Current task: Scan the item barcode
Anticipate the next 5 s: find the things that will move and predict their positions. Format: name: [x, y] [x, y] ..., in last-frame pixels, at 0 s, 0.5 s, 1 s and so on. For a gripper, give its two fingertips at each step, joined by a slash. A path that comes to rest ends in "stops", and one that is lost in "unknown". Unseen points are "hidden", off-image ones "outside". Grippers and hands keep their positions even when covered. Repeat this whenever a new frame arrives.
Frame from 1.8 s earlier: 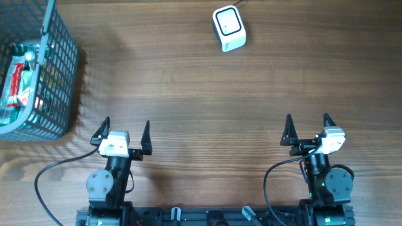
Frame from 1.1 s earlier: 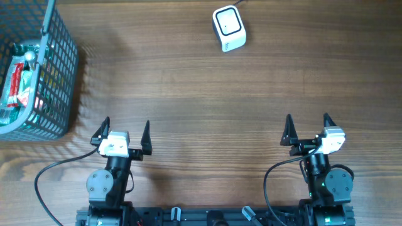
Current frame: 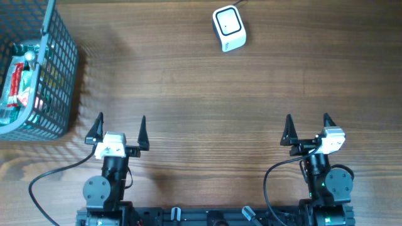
small yellow bottle with silver cap: [41, 69] [41, 69] hidden hidden hidden [41, 69] [41, 69] [41, 69] [41, 68] [16, 42] [11, 20]
robot's left gripper: [105, 113]/[141, 117] [82, 117]/[130, 130] [86, 67]/[133, 77] [62, 9]/[109, 6] outside/[10, 4] outside/[22, 30] [16, 61]/[45, 54] [31, 67]/[49, 62] [35, 63]/[42, 62] outside/[9, 34] outside

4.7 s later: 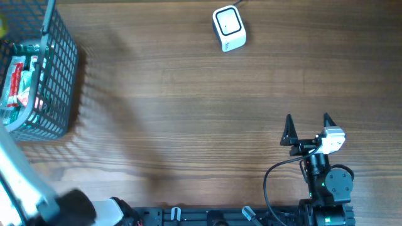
small yellow bottle with silver cap: [1, 25] [46, 29] [175, 69] hidden hidden hidden hidden [256, 107] stops
robot's left gripper: outside [26, 29]/[38, 26] [186, 62]/[195, 63] [254, 93]/[262, 94] [253, 99]/[267, 102] [249, 89]/[282, 96] [138, 24]/[181, 16] outside outside/[21, 76] [24, 116]/[44, 91] [33, 112]/[45, 96]

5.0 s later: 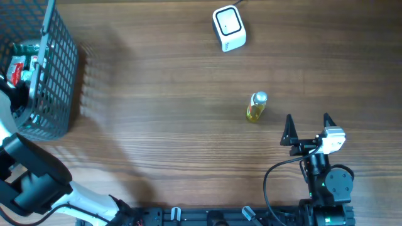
pink tissue pack on green-lidded cup: [32, 100] [34, 102] [35, 103] [36, 104] [36, 104] hidden hidden [66, 70] hidden hidden [223, 122]
robot's left gripper: [33, 112]/[45, 96] [33, 111]/[47, 93] [27, 118]/[47, 93] [23, 115]/[43, 89] [35, 116]/[53, 94] [42, 112]/[53, 99] outside [31, 79]/[52, 66] [177, 101]/[195, 100] [210, 114]/[227, 114] [206, 119]/[235, 120]

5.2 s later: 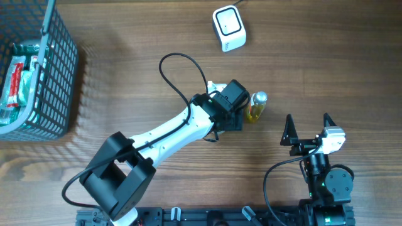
robot's left gripper: [206, 119]/[236, 120] [209, 115]/[232, 116] [212, 118]/[226, 119] [212, 125]/[229, 126] [195, 118]/[227, 117] [163, 96]/[196, 88] [130, 91]/[162, 80] [138, 112]/[155, 105] [190, 126]/[197, 124] [210, 132]/[217, 131] [194, 138]/[200, 137]

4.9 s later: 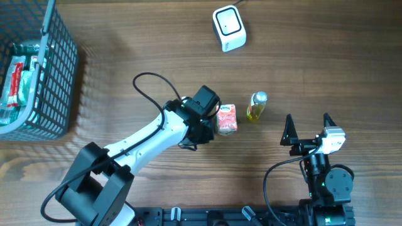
flat green and white 3M package: [24, 84] [24, 84] [24, 84] hidden hidden hidden [24, 84] [21, 82] [18, 80] [3, 53] [129, 69]
red stick sachet: [15, 84] [15, 84] [15, 84] hidden hidden hidden [15, 84] hidden hidden hidden [131, 72]
robot's left gripper: [200, 138]/[206, 137] [182, 132]/[187, 132] [149, 52]/[167, 52] [14, 19]/[52, 6] outside/[7, 33] outside/[4, 64] outside/[33, 81] [18, 85]/[40, 87] [25, 83]/[27, 83] outside [128, 60]/[131, 60]

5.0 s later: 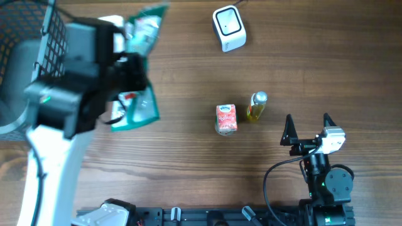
flat green and white 3M package: [138, 70] [165, 95] [161, 110] stops
red stick sachet: [131, 72] [168, 89] hidden [165, 114] stops
robot's left gripper: [136, 64]/[139, 64] [166, 88]/[168, 88] [154, 106]/[169, 106] [150, 107]/[170, 109] [116, 110]/[147, 102] [90, 118]/[117, 102] stops

